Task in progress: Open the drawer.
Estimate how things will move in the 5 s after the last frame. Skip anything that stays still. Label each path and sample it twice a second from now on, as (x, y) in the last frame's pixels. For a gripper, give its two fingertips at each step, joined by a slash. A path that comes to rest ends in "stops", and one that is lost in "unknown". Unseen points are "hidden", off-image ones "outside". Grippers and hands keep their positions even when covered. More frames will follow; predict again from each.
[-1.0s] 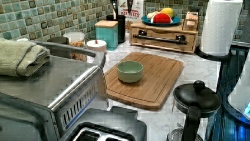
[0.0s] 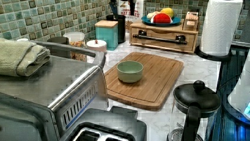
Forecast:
wooden drawer with black handle: (163, 36) (163, 36) (163, 36) (163, 36) (163, 36) (163, 36) (163, 36) (163, 36) (162, 37) (161, 38) (160, 41)
black robot gripper: (117, 17)/(132, 16) (125, 24)/(138, 20) (135, 28)/(144, 22) (144, 31)/(151, 24) (146, 32)/(153, 25) (149, 35)/(155, 28) (149, 41)/(156, 33) (149, 45)/(156, 38) (148, 49)/(155, 41) (146, 52)/(154, 44) (144, 55)/(152, 47)

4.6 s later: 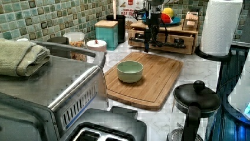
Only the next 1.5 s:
wooden drawer with black handle: (161, 39) (159, 41) (157, 44) (155, 47)
black robot gripper: (146, 53)/(154, 44) (144, 56)/(151, 48) (142, 60)/(149, 52) (140, 62)/(146, 55)

